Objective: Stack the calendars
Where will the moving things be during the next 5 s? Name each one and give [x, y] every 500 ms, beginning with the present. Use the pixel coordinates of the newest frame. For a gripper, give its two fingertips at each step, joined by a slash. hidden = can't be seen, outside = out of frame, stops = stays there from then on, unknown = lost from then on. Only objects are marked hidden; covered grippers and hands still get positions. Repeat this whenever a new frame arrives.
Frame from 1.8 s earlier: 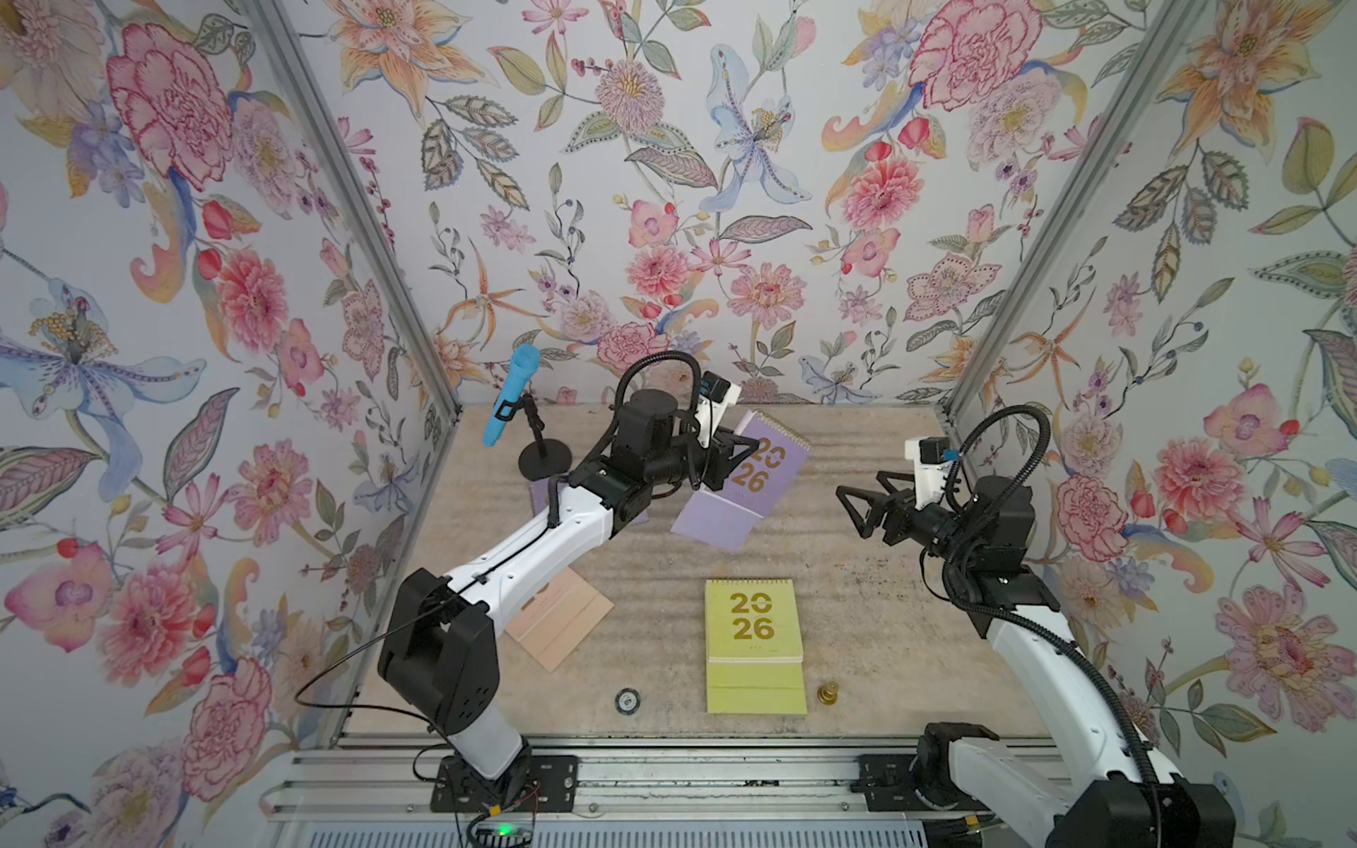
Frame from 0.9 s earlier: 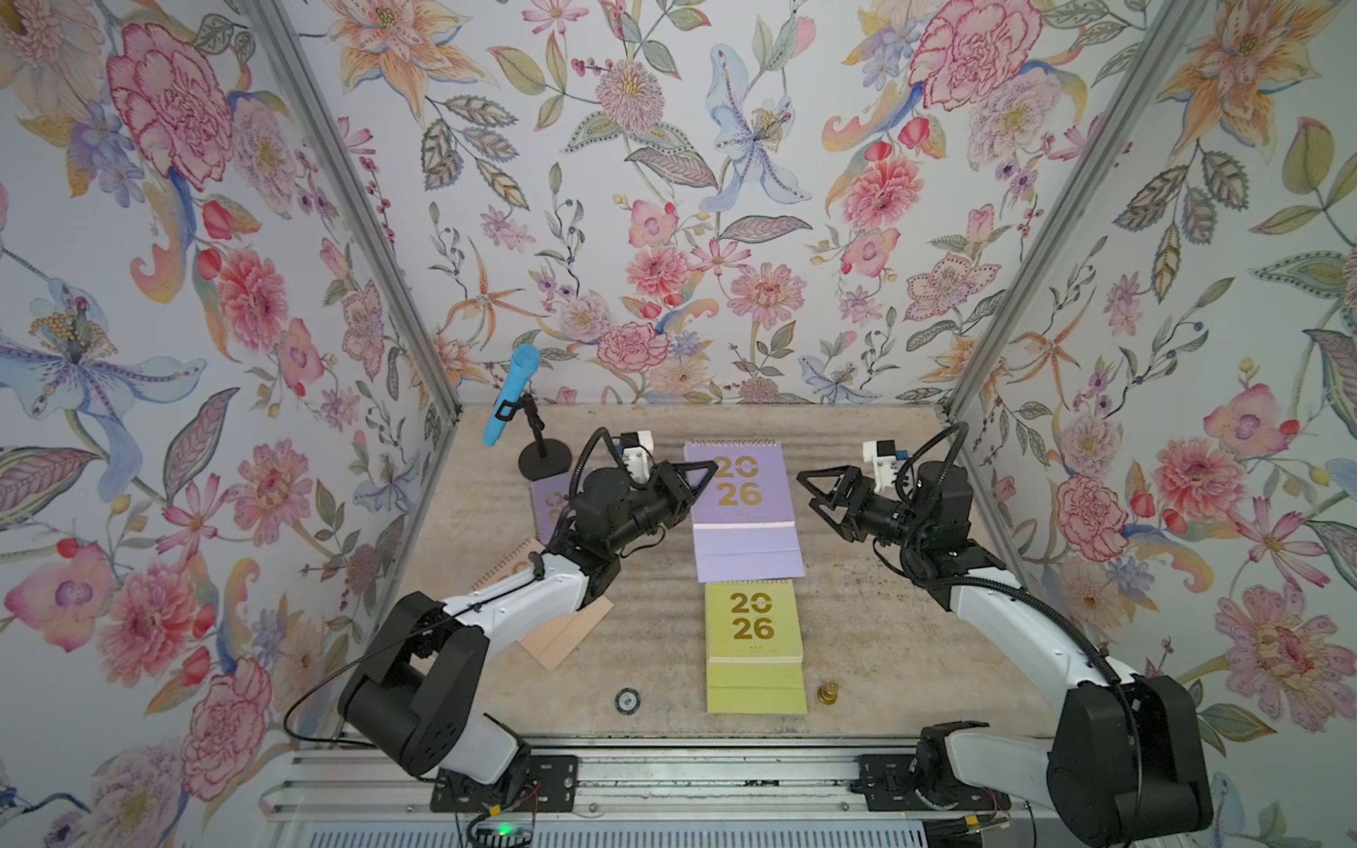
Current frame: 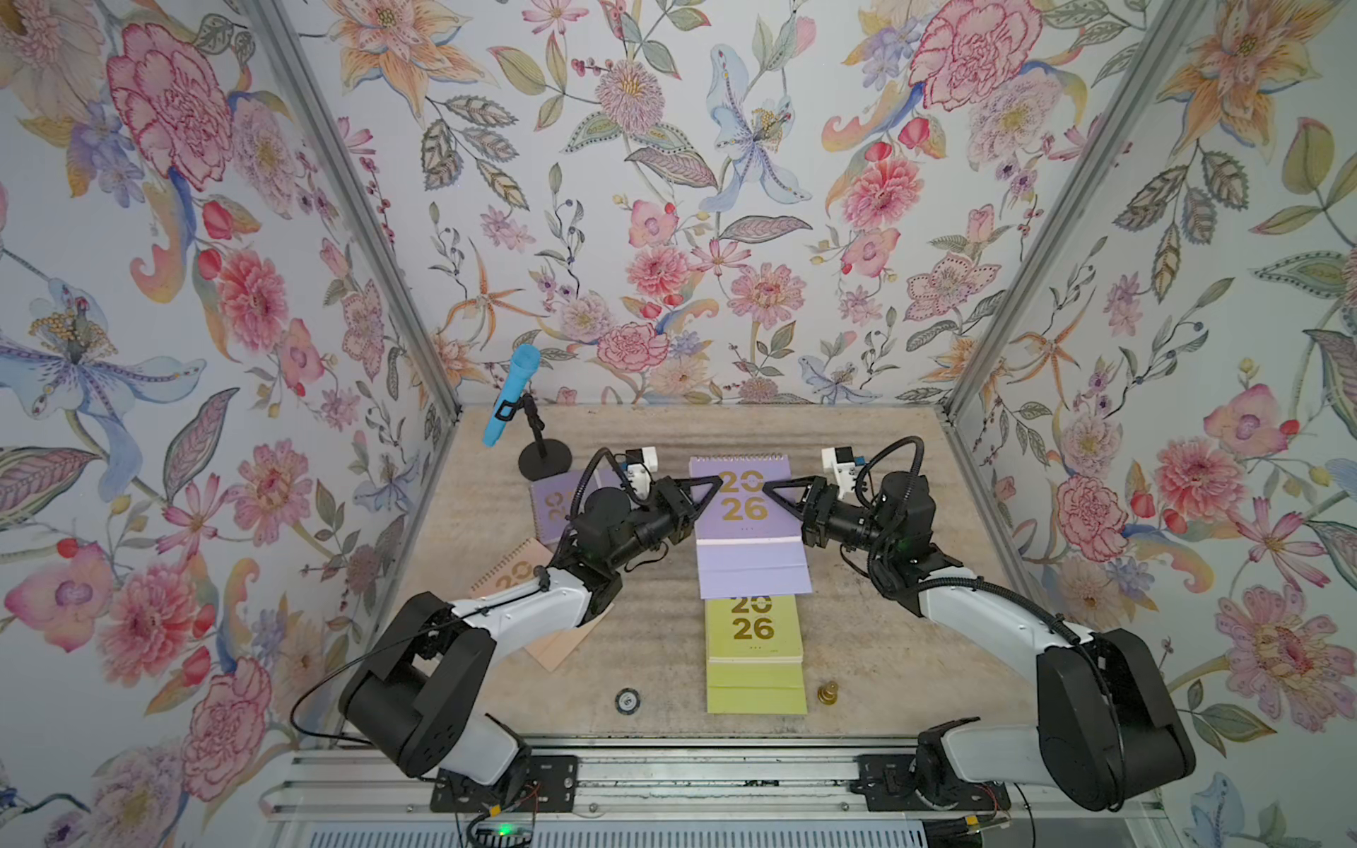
purple 2026 calendar: [749, 526] [749, 530] [750, 547] [754, 556] [766, 576] [780, 620] [777, 647] [773, 656] stops
robot's left gripper: [720, 484]/[721, 480] [719, 487]/[720, 484] [720, 503]/[721, 500] [724, 512]/[727, 503] [716, 524]/[720, 510] [689, 546]/[698, 532] [689, 598]/[700, 587] [688, 610]/[697, 603] [685, 618]/[693, 611] [688, 626]/[695, 620] [687, 632]/[694, 626]
robot's right gripper: [765, 490]/[771, 507] [765, 488]/[767, 496] [771, 504]/[771, 505] [777, 512]/[777, 513] [787, 528]/[788, 529] [804, 574]/[804, 575] [796, 599]/[797, 600] [790, 607]/[791, 608] stops

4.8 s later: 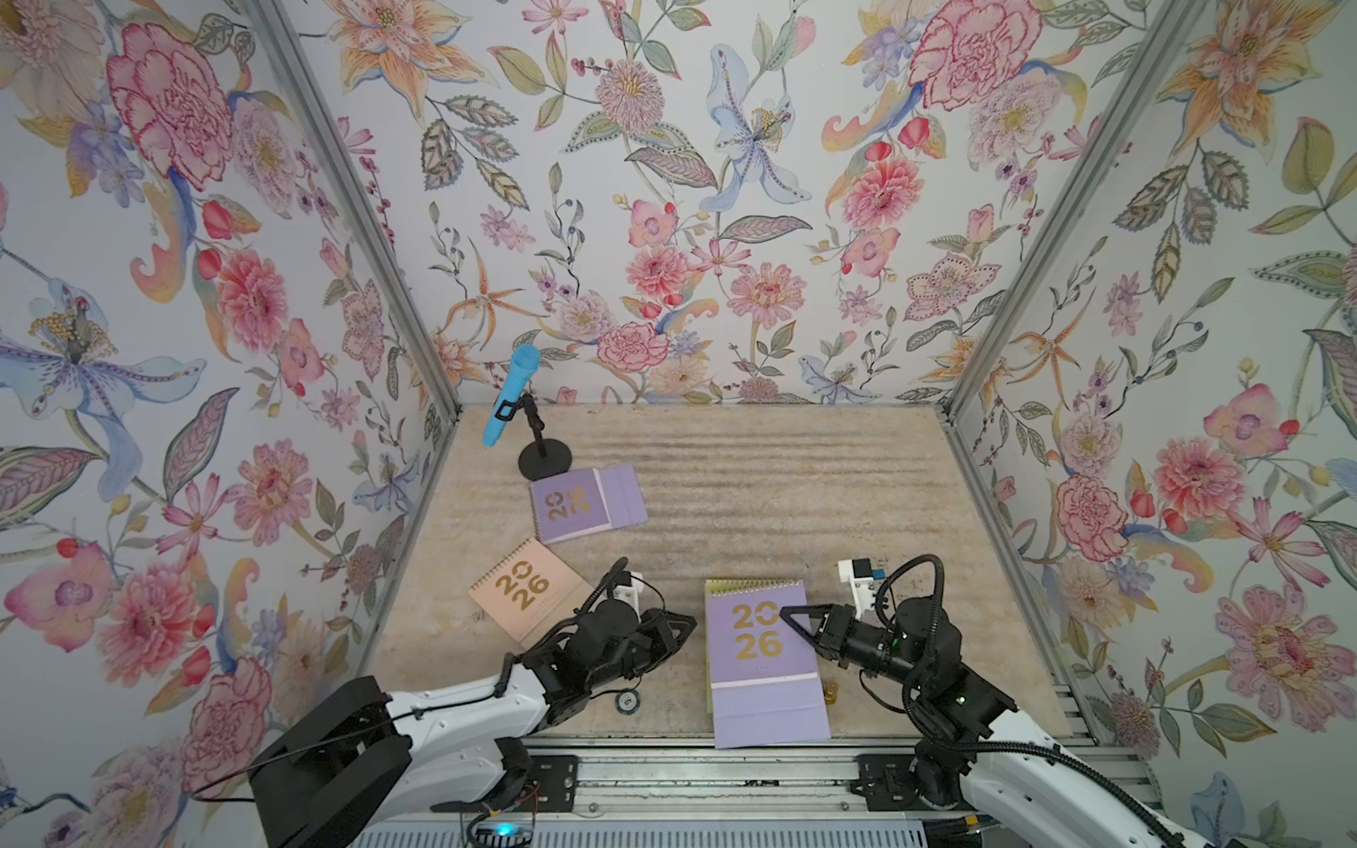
purple 2026 calendar: [765, 664] [765, 653] [765, 642] [765, 635] [764, 632] [763, 633] [763, 638] [763, 643] stops
robot's right gripper: [782, 613]/[782, 614] [782, 615]/[783, 616] [785, 601]/[786, 602] [780, 590]/[781, 591] [782, 585]/[782, 586] [779, 587]/[780, 588] [779, 589]/[780, 590] [776, 593]/[779, 596] [772, 596]/[778, 601] [775, 600]/[784, 607] [776, 602]/[788, 610]

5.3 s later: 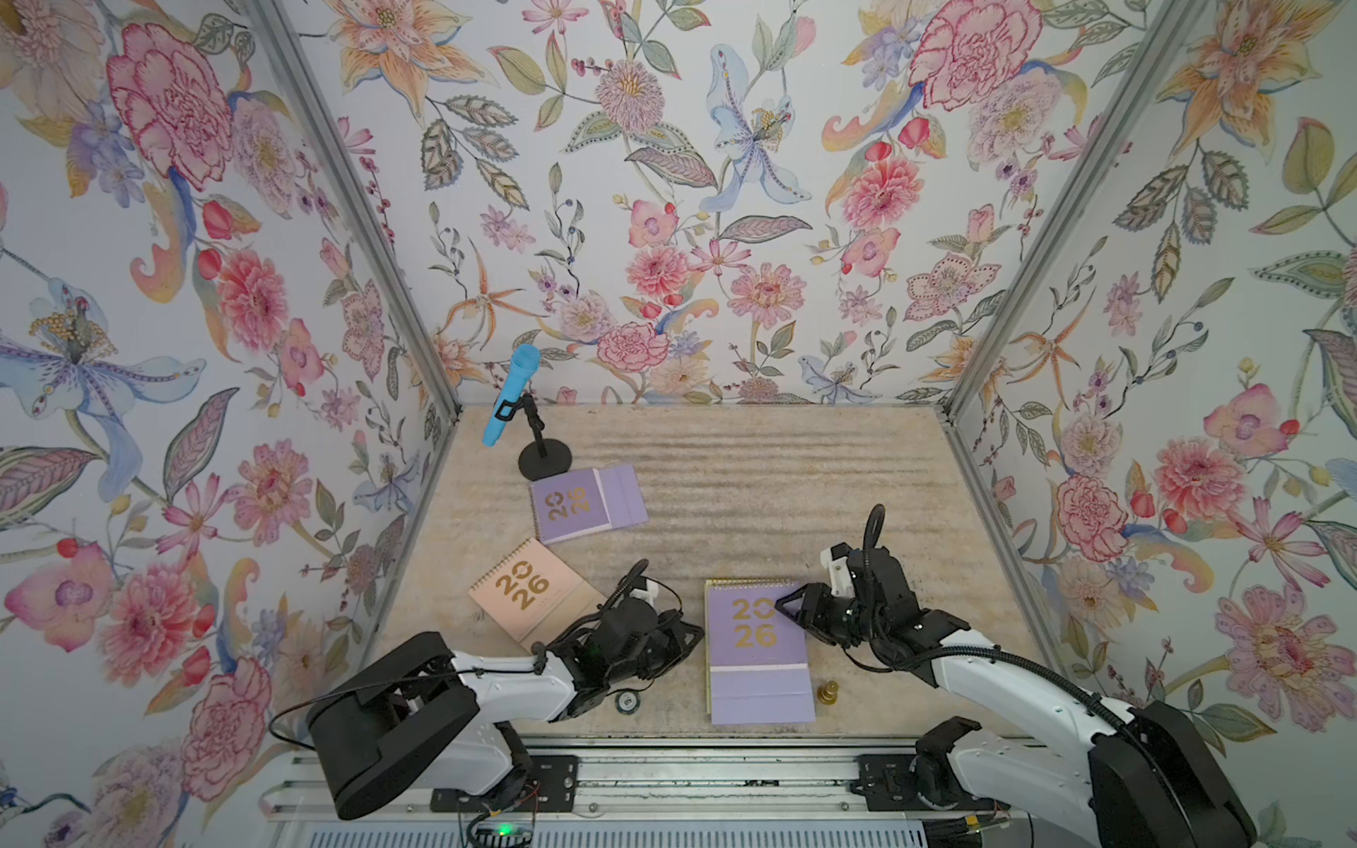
robot's left gripper: [702, 633]/[703, 633] [702, 634]/[702, 634] [703, 629]/[703, 629] [703, 622]/[704, 622] [704, 619]/[705, 619] [706, 615]/[706, 614] [631, 564]/[631, 564] [517, 583]/[529, 572] [487, 622]/[504, 599] [496, 624]/[509, 604] [498, 613]/[507, 600]
robot's right gripper: [777, 603]/[790, 611] [779, 602]/[791, 610] [786, 602]/[793, 607] [786, 602]/[793, 606] [787, 601]/[794, 606] [789, 596]/[799, 603] [773, 568]/[789, 578] [669, 535]/[693, 545] [593, 523]/[620, 535] [566, 548]/[595, 559] [550, 559]/[579, 568]

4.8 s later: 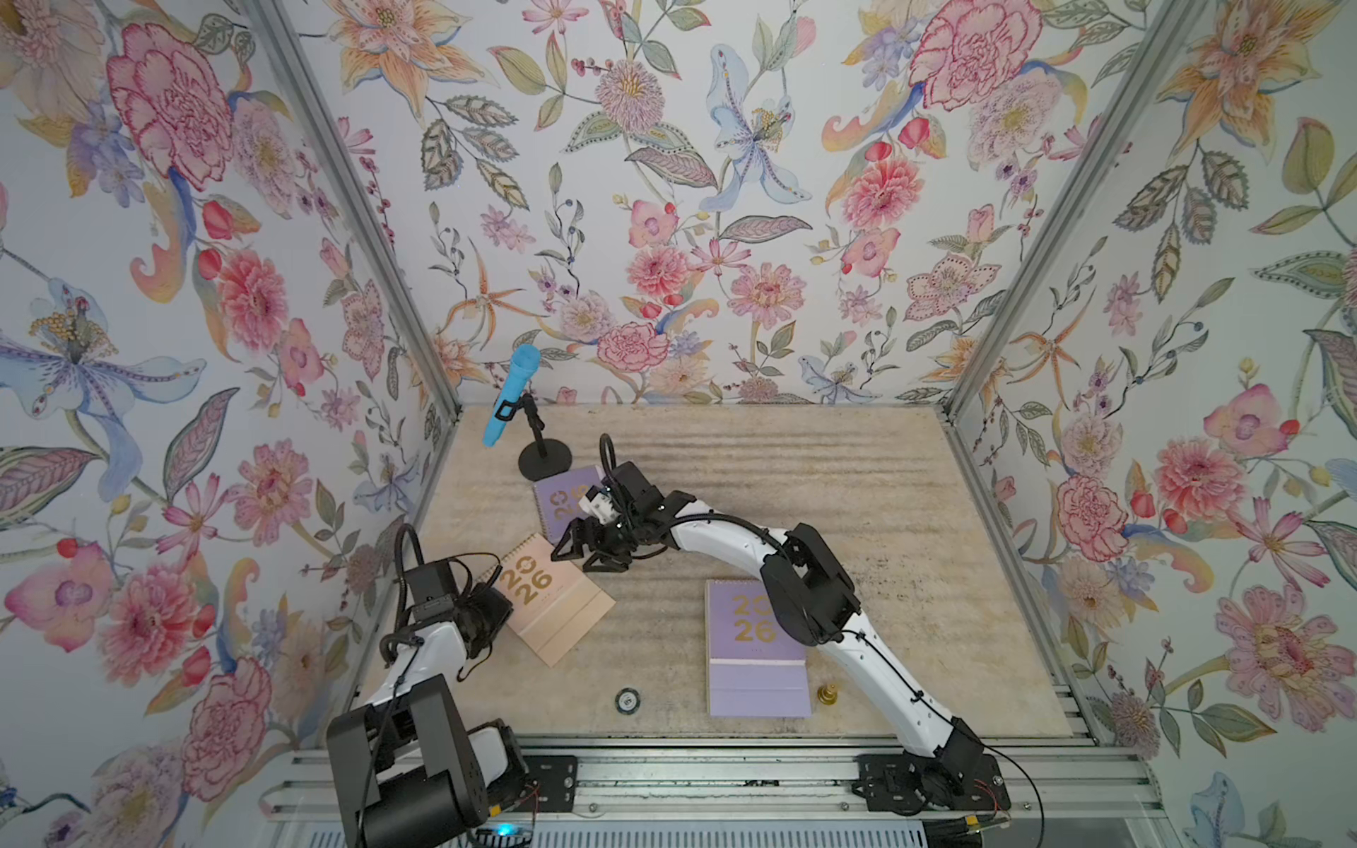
peach 2026 calendar: [545, 598] [537, 598] [532, 598] [530, 596] [598, 575] [675, 566] [733, 579] [752, 617] [753, 638] stops
robot's left gripper: [500, 616]/[509, 603] [491, 613]/[500, 600] [487, 615]/[496, 603] [485, 611]/[495, 599] [516, 573]/[525, 562] [597, 547]/[605, 540] [656, 554]/[664, 547] [681, 567]/[689, 560] [688, 585]/[695, 578] [689, 592]/[697, 586] [690, 600]/[701, 590]
robot's right gripper: [555, 557]/[585, 567] [543, 552]/[564, 563] [547, 564]/[555, 569] [549, 561]/[550, 562] [614, 549]/[615, 549] [703, 537]/[704, 537] [768, 560]/[769, 560] [782, 600]/[783, 601] [783, 620]/[783, 621] stops

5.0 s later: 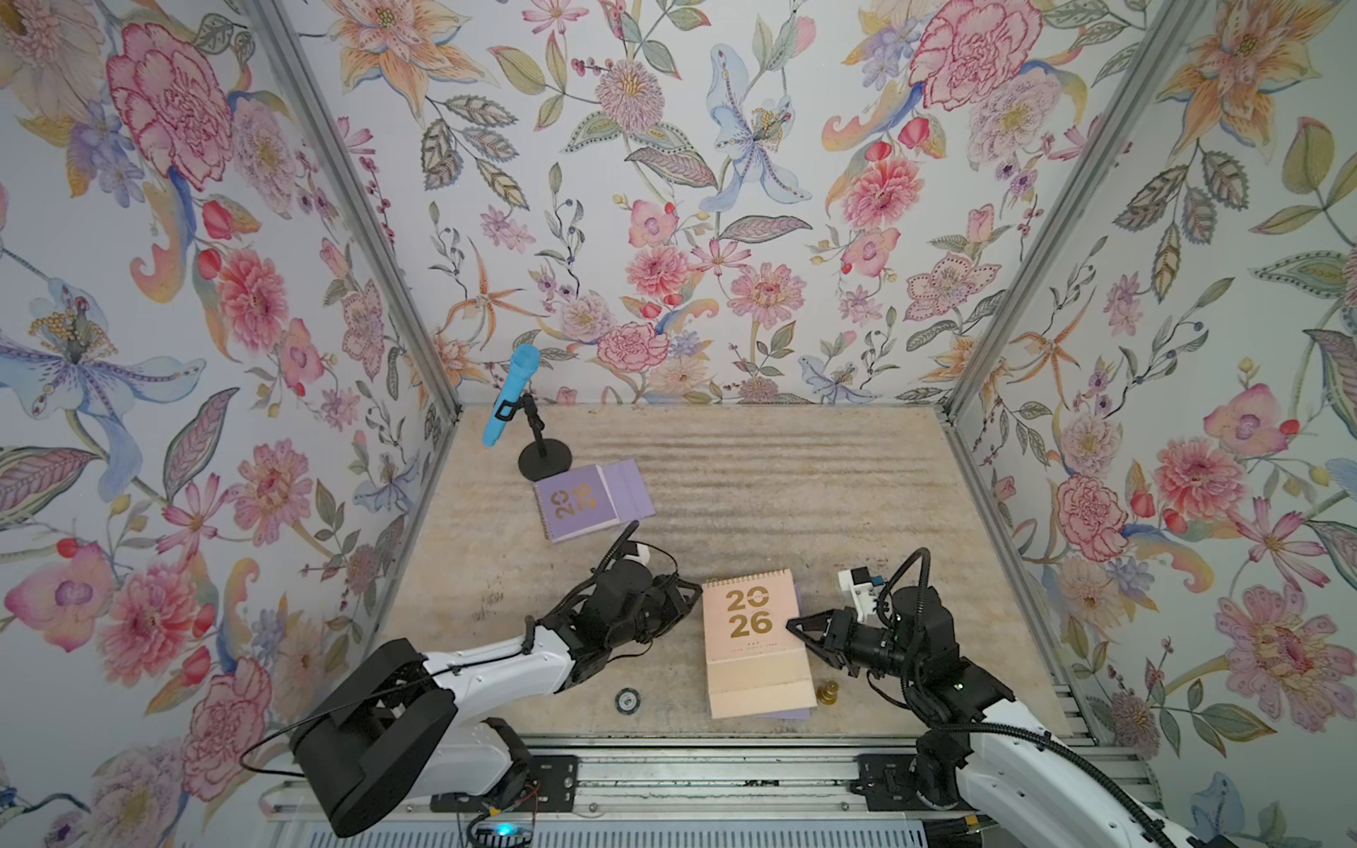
robot's left gripper: [690, 600]/[701, 590] [695, 603]/[707, 593] [704, 599]/[715, 589] [705, 598]/[716, 589] [701, 592]/[715, 582] [690, 579]/[695, 578] [692, 596]/[692, 596] [701, 594]/[702, 593] [704, 594]/[705, 594] [695, 589]/[695, 589] [583, 541]/[603, 529]
robot's right gripper: [788, 624]/[791, 628] [789, 629]/[794, 635] [789, 624]/[797, 632] [793, 615]/[806, 627] [815, 588]/[836, 600] [821, 584]/[845, 592] [810, 591]/[835, 595] [800, 596]/[825, 599] [794, 597]/[819, 600] [805, 585]/[830, 590] [792, 532]/[817, 539]

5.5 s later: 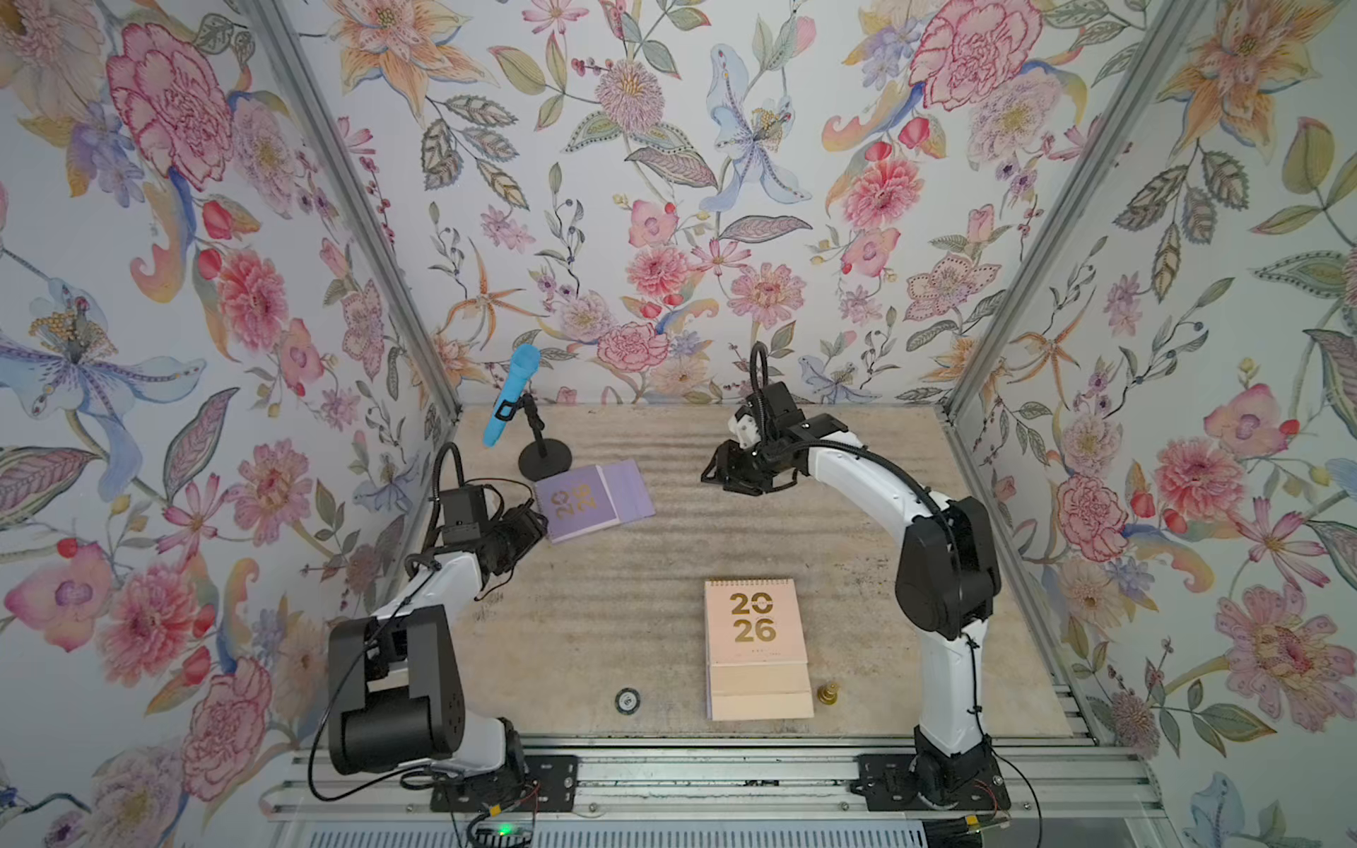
purple 2026 calendar: [594, 500] [594, 500] [595, 499] [596, 496] [600, 488] [612, 467] [652, 473] [688, 483] [703, 497] [718, 516] [723, 524]
robot's left gripper: [526, 541]/[547, 520] [528, 545]/[548, 523] [537, 526]/[554, 507] [556, 522]/[567, 505] [579, 502]/[580, 498] [591, 478]/[594, 475] [626, 482]/[631, 483] [663, 491]/[668, 495] [674, 499]/[677, 504] [664, 481]/[685, 510] [644, 458]/[677, 487]
robot's right gripper: [703, 477]/[722, 484] [633, 482]/[638, 485] [633, 492]/[633, 493] [622, 500]/[622, 500] [625, 496]/[625, 497] [661, 450]/[675, 460] [714, 445]/[735, 430] [707, 471]/[718, 438] [701, 474]/[705, 449] [700, 469]/[700, 467] [738, 477]/[738, 476]

